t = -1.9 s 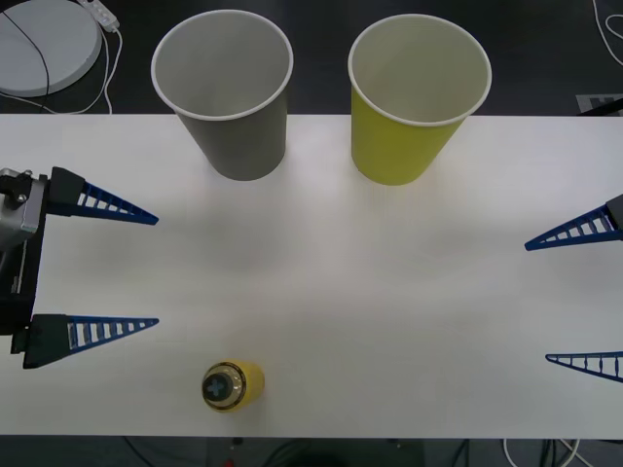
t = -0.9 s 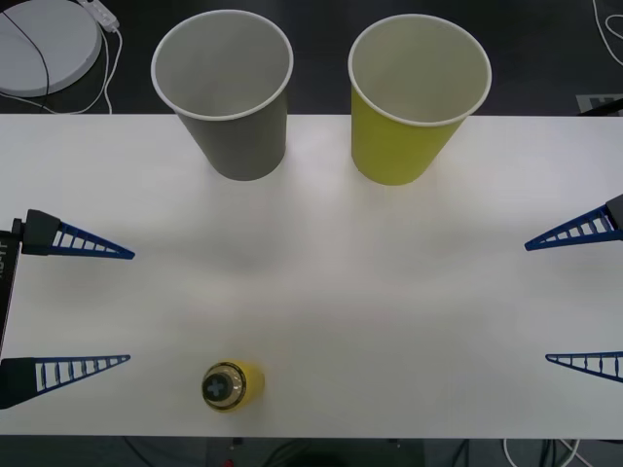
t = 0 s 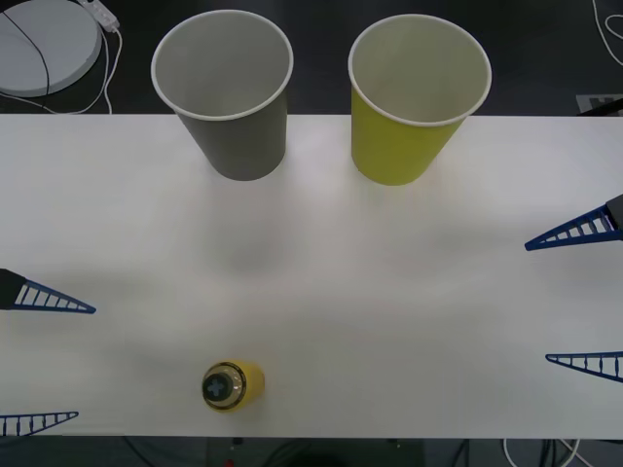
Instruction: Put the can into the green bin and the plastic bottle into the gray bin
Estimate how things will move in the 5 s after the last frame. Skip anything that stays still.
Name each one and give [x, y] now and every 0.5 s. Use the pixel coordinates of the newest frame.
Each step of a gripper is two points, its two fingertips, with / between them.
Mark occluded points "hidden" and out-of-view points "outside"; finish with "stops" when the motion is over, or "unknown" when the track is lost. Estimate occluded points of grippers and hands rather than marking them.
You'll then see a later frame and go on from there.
robot's left gripper: [76, 408]/[94, 313] [90, 429]/[107, 335] [121, 426]/[135, 339] [157, 431]/[165, 346] [182, 437]/[189, 352] [212, 432]/[215, 350] [238, 426]/[238, 345] [253, 426]/[251, 346] [251, 427]/[251, 350] [261, 402]/[261, 381] [261, 397]/[261, 377]

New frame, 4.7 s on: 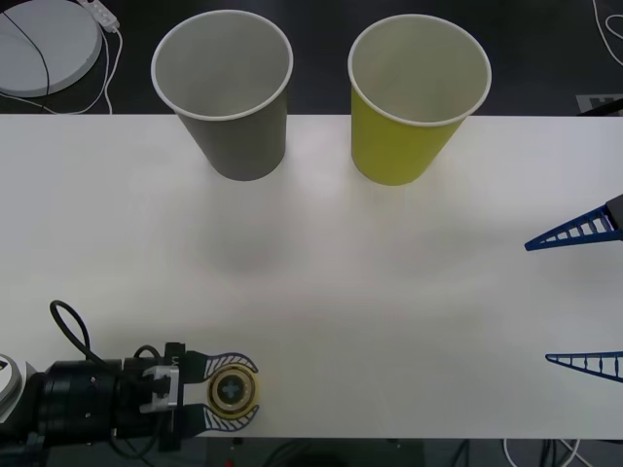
yellow plastic bottle with black cap: [234, 391] [228, 377] [217, 361] [199, 329] [176, 283] [146, 260] [108, 240] [74, 212] [45, 179] [17, 145] [8, 107]
robot's left gripper: [261, 401]/[261, 380] [260, 389]/[259, 369] [250, 371]/[249, 350] [237, 332]/[232, 312] [207, 275]/[197, 260] [176, 243]/[165, 230] [144, 223]/[132, 210] [108, 196]/[96, 183] [91, 162]/[80, 149] [53, 133]/[42, 118] [43, 93]/[33, 79]

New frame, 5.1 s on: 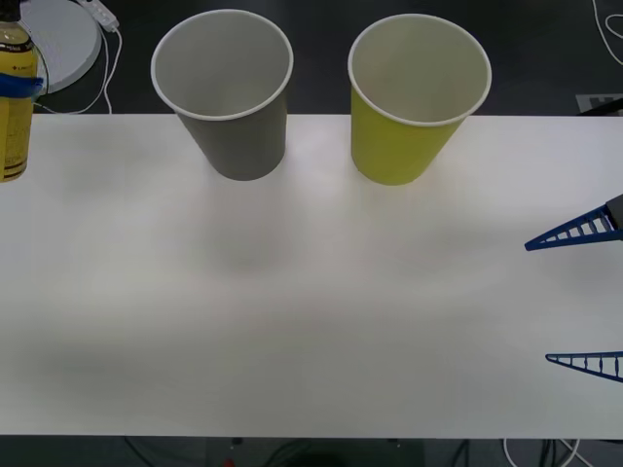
yellow plastic bottle with black cap: [8, 95] [22, 61] [54, 36] [72, 21] [104, 12] [155, 11] [185, 13] [223, 48] [248, 77] [246, 80] [244, 84]
robot's left gripper: [45, 82]/[35, 68] [69, 51]/[60, 37] [101, 24]/[93, 10] outside outside outside outside outside outside [245, 10]/outside [200, 48]/[175, 3]

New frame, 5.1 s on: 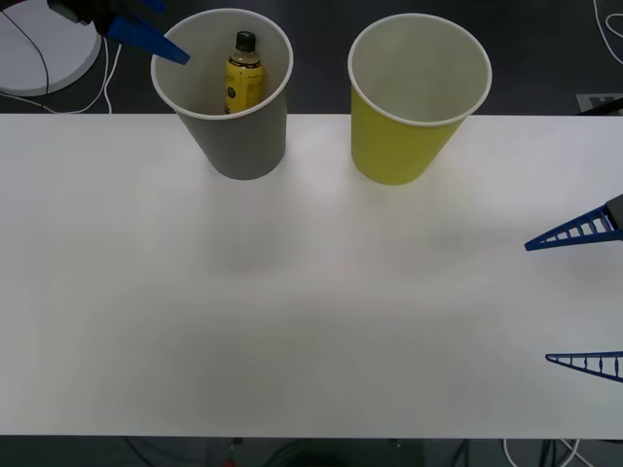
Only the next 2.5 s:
robot's left gripper: [183, 60]/[161, 13] [131, 110]/[120, 56] [121, 148]/[117, 91] [134, 177]/[129, 116] [147, 231]/[140, 158] [114, 297]/[124, 211]

